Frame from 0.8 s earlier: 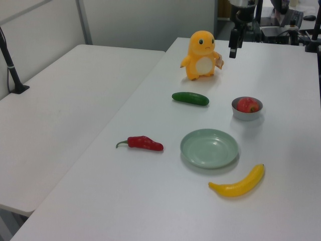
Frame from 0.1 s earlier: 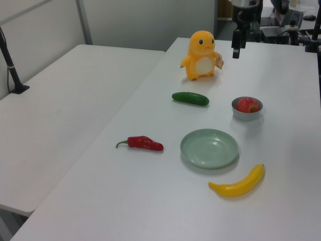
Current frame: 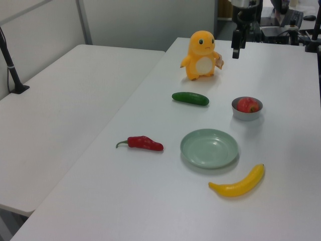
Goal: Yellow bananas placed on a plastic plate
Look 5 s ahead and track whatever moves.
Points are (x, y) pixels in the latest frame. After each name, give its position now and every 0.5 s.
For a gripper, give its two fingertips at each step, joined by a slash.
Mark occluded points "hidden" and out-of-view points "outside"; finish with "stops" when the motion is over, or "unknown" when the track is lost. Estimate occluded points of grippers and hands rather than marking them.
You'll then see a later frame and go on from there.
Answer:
yellow banana: (241, 186) (241, 186) (241, 186) (241, 186) (241, 186) (241, 186) (241, 186) (241, 186) (241, 184) (230, 169) (214, 148)
gripper: (241, 49)/(235, 58) (231, 57)/(225, 66) (224, 77)/(223, 89) (233, 115)/(240, 131) (245, 142)/(257, 160) (250, 157)/(265, 176) (244, 163)/(263, 181) (241, 172)/(259, 188) (248, 180)/(254, 186) (240, 173)/(246, 178) (220, 145)/(224, 151)

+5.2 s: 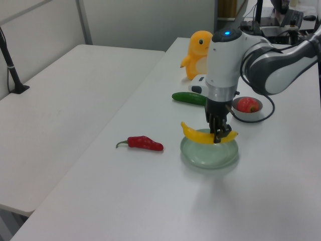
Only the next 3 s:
yellow banana: (207, 137) (206, 146) stops
gripper: (213, 136)/(217, 142) (211, 128)/(220, 144) (218, 112)/(222, 130) (227, 74)/(218, 88) (233, 49)/(221, 57) (234, 46)/(222, 54) (237, 49)/(226, 57)

